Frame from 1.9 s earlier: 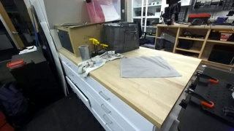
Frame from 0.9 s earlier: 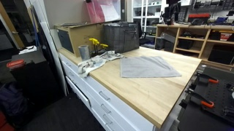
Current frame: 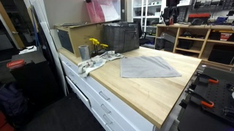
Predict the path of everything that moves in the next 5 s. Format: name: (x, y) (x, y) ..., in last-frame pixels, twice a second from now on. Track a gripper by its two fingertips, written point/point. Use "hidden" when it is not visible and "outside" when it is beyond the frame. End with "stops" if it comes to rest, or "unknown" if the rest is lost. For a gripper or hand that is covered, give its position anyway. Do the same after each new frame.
grey towel: (148, 67) (148, 67) (148, 67) (148, 67) (148, 67) (148, 67) (148, 67) (148, 67) (148, 67) (149, 65) (151, 61)
gripper: (174, 23)/(168, 25) (167, 28)/(161, 29) (162, 39)/(156, 40) (162, 45)/(156, 46) (162, 51)/(156, 52) (162, 55)/(156, 55) (163, 54)/(156, 55) (162, 56)/(156, 57) (160, 57)/(158, 57) (162, 49)/(161, 49) (161, 38)/(160, 38)

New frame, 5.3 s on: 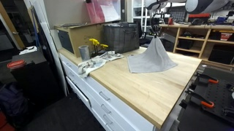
grey towel: (152, 59) (150, 59) (149, 59) (148, 60) (148, 61) (148, 62) (147, 63) (147, 64) (145, 64) stops
gripper: (156, 38)/(156, 38) (151, 36)/(150, 36) (147, 36)/(146, 36) (144, 40)/(144, 40) (141, 42)/(141, 43) (139, 47)/(139, 47) (142, 50)/(142, 50) (145, 55)/(145, 55) (139, 55)/(138, 55) (136, 53)/(135, 53) (137, 55)/(135, 56)

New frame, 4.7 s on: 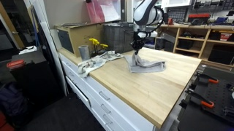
grey towel: (145, 64) (145, 65) (144, 65) (144, 65) (144, 65) (144, 65) (144, 65) (145, 65) (148, 64) (152, 63) (156, 62)
gripper: (136, 54)/(136, 54) (139, 54)/(135, 55) (151, 44)/(143, 45) (163, 44)/(153, 44) (164, 49)/(154, 49) (168, 57)/(158, 58) (168, 62)/(159, 62) (164, 62)/(161, 62) (170, 56)/(169, 56) (179, 53)/(178, 53) (183, 51)/(179, 51)

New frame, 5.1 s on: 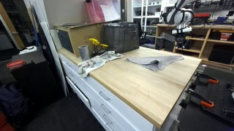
gripper: (183, 50)/(178, 51) (173, 44)/(164, 44) (159, 44)/(149, 44) (149, 45)/(140, 46) (141, 48)/(133, 50) (137, 51)/(129, 53) (141, 51)/(132, 52) (138, 53)/(130, 54) (135, 57)/(126, 58) (133, 60)/(128, 62) (131, 60)/(130, 60)

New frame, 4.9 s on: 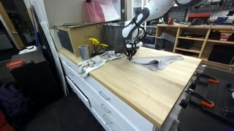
grey towel: (156, 62) (155, 62) (152, 65) (150, 66) (149, 65) (150, 64) (152, 63) (153, 62) (155, 62) stops
gripper: (131, 60)/(130, 60) (130, 62)/(130, 62) (130, 66)/(130, 67) (130, 66)/(130, 66) (132, 60)/(132, 60) (141, 53)/(140, 53) (148, 50)/(148, 50) (153, 49)/(153, 49) (156, 52)/(155, 52) (160, 54)/(159, 54) (164, 50)/(158, 50)

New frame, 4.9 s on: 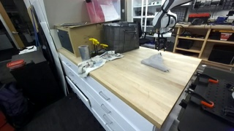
gripper: (164, 51)/(159, 51) (157, 47)/(148, 46) (151, 55)/(141, 54) (153, 57)/(143, 57) (156, 58)/(146, 58) (163, 60)/(154, 62) (165, 62)/(158, 66) (165, 62)/(157, 66) (165, 67)/(158, 71) (166, 68)/(161, 71) (166, 66)/(165, 67)

